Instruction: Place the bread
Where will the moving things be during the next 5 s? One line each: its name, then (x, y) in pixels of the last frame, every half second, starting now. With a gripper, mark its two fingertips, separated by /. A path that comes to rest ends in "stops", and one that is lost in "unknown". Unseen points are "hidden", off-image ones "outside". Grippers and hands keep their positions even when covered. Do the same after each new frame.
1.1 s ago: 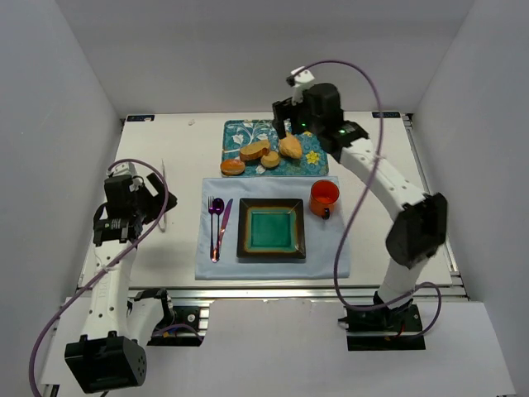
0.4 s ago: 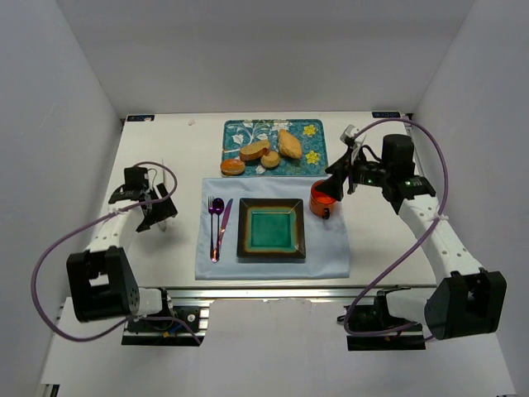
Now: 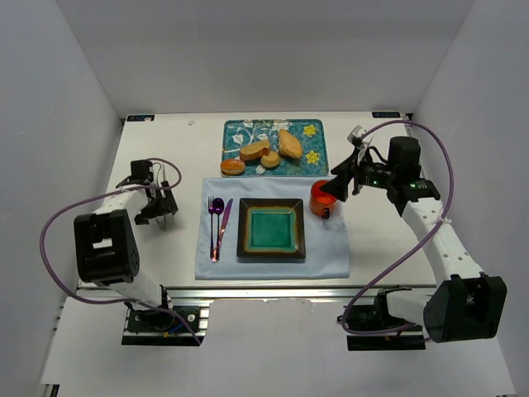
metal tongs: (164, 195) (160, 194) (160, 195) (194, 158) (237, 143) (253, 143) (261, 142) (263, 141) (264, 138) (265, 144) (268, 149)
robot's left gripper: (149, 222)/(171, 214) (147, 206)/(164, 199) (162, 202)/(165, 200) (190, 164)/(198, 159) (236, 152)/(244, 147) (254, 150)/(263, 145) (257, 152)/(266, 147) (259, 151)/(268, 145) (259, 147)/(269, 142) (257, 151)/(267, 146) (262, 158)/(272, 153)
robot's right gripper: (319, 187)/(329, 172) (328, 181)/(339, 168) (330, 180)/(341, 168) (334, 177)/(345, 165) (336, 180)/(348, 168) (338, 182)/(350, 170) (338, 183)/(350, 172) (338, 182)/(350, 172) (338, 183)/(350, 173) stops

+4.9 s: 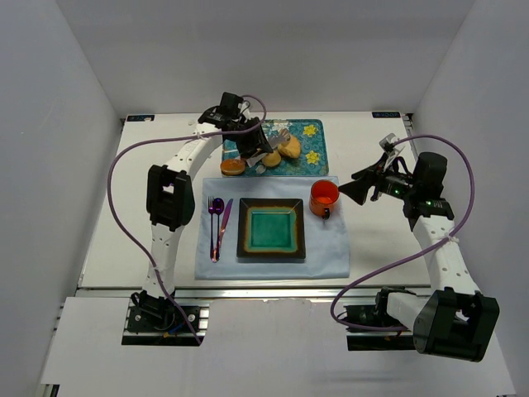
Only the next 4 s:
large golden bread roll: (288, 144) (289, 144) (293, 137) (279, 166) (277, 221) (274, 223) stops
metal tongs: (269, 149) (267, 150) (269, 143) (247, 174) (237, 220) (231, 213) (192, 187) (157, 190) (162, 198)
robot's left gripper: (262, 157)/(272, 151) (266, 156)/(270, 154) (269, 148)/(272, 146) (241, 185)/(244, 184) (236, 233)/(238, 232) (229, 229)/(238, 228) (192, 190)/(195, 189) (153, 208)/(164, 204) (145, 209)/(168, 200)

